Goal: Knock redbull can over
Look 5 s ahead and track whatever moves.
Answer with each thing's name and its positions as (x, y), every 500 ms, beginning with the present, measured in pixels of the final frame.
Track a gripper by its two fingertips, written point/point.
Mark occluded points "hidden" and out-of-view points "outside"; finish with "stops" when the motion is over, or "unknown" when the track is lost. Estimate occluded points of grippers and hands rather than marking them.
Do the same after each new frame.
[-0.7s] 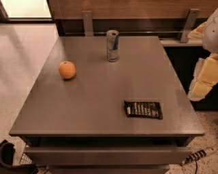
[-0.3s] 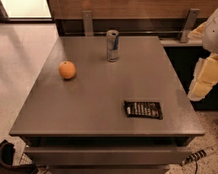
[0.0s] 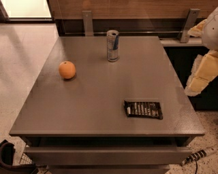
robot gripper with yellow fingers: (188, 93)/(188, 33) (171, 82)/(182, 33) (153, 68)/(174, 26) (142, 56)/(169, 17) (142, 53)/(170, 14) (130, 52)/(155, 20) (121, 53)/(145, 26) (113, 55)/(136, 31) (107, 52)/(126, 34) (104, 49)/(116, 38) (104, 48)/(110, 40)

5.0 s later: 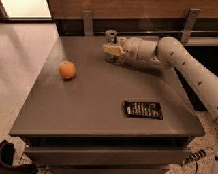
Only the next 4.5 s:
silver and blue Red Bull can: (111, 46) (112, 44) (113, 43) (114, 43) (116, 45) (118, 47) (118, 49) (118, 52) (118, 54) (118, 54)
robot gripper with yellow fingers: (104, 48)/(110, 40) (105, 47)/(110, 39) (105, 46)/(111, 38) (106, 46)/(112, 38) (108, 49)/(113, 40) (110, 51)/(115, 43) (111, 54)/(115, 46) (111, 57)/(115, 49) (111, 60)/(115, 52) (110, 60)/(114, 52)

